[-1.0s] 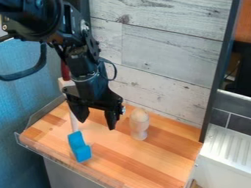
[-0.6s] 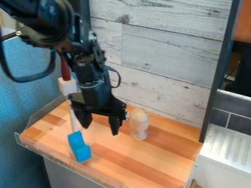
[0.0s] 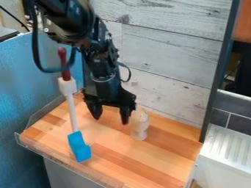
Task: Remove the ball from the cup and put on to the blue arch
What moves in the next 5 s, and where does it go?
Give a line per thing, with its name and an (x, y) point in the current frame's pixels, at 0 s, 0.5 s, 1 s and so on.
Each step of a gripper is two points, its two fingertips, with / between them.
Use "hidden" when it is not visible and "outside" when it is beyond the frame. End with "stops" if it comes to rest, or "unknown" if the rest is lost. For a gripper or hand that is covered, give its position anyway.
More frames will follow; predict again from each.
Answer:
wooden egg-shaped ball: (139, 118) (139, 118) (139, 117) (140, 117) (138, 117) (134, 114) (118, 105) (102, 96) (94, 106) (88, 121) (85, 130)
black robot gripper: (97, 119)/(125, 124) (109, 113)/(136, 117) (117, 114)/(143, 117) (125, 114)/(150, 118) (127, 116)/(149, 119) (124, 116)/(144, 117) (107, 109)/(128, 107) (90, 102)/(113, 97) (82, 111)/(105, 108) (77, 125)/(99, 124) (73, 133)/(95, 133)

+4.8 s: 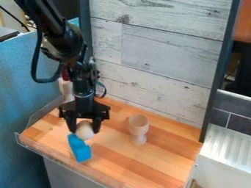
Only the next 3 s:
wooden egg-shaped ball: (85, 130) (84, 130) (84, 129) (80, 128) (76, 128) (74, 131) (74, 134)
black robot gripper: (73, 133)/(96, 133) (73, 132)/(95, 133) (72, 132)/(94, 132) (68, 131)/(91, 131) (64, 131)/(88, 132) (62, 134)/(86, 135) (62, 137)/(85, 138)

